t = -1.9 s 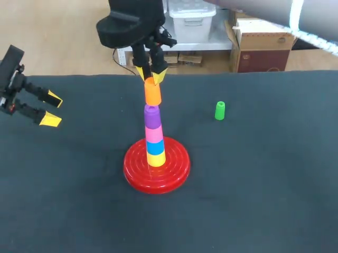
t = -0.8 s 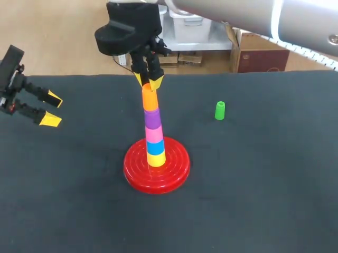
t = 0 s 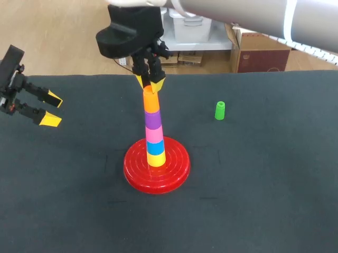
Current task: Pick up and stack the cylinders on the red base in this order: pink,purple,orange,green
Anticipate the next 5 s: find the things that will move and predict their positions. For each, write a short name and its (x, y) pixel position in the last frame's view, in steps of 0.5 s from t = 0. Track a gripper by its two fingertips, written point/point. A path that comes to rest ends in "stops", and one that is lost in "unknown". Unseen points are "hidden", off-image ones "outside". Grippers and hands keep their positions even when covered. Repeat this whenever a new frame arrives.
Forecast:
robot's right gripper: (154, 90)/(146, 86) (153, 94)/(145, 90) (151, 85)/(137, 76) (206, 73)/(187, 55) (237, 89)/(228, 71) (238, 89)/(228, 69) (229, 97)/(230, 76) (223, 97)/(231, 80) (220, 97)/(229, 82) (220, 95)/(230, 81) (216, 105)/(227, 91)

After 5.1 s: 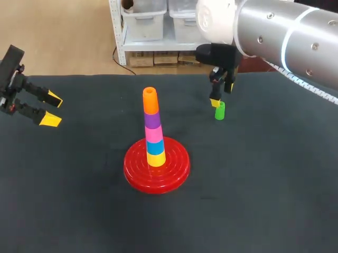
green cylinder: (220, 111) (220, 111) (220, 111) (220, 111) (220, 111) (220, 111) (220, 111) (220, 110) (220, 107) (200, 81) (154, 45)
robot's right gripper: (217, 106)/(227, 92) (220, 105)/(230, 91) (220, 101)/(230, 87) (218, 111)/(228, 94) (216, 113)/(227, 95) (214, 111)/(224, 96) (215, 110)/(225, 98) (218, 110)/(226, 101) (220, 109)/(224, 103) (205, 78)/(207, 73) (153, 37)/(151, 32)

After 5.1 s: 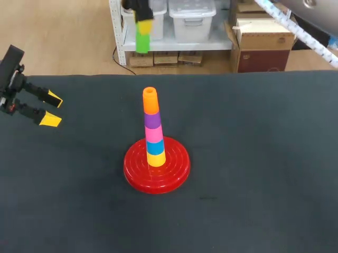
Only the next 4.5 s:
green cylinder: (143, 38) (150, 56) (156, 73) (151, 76) (149, 77) (149, 78) (150, 80) (150, 82) (150, 83) (150, 84)
robot's right gripper: (143, 31)/(140, 26) (151, 48)/(143, 45) (158, 68)/(149, 64) (153, 69)/(145, 63) (156, 70)/(148, 65) (153, 68)/(145, 63) (152, 73)/(144, 69) (152, 76)/(144, 71) (152, 80)/(144, 76) (150, 79)/(143, 75)

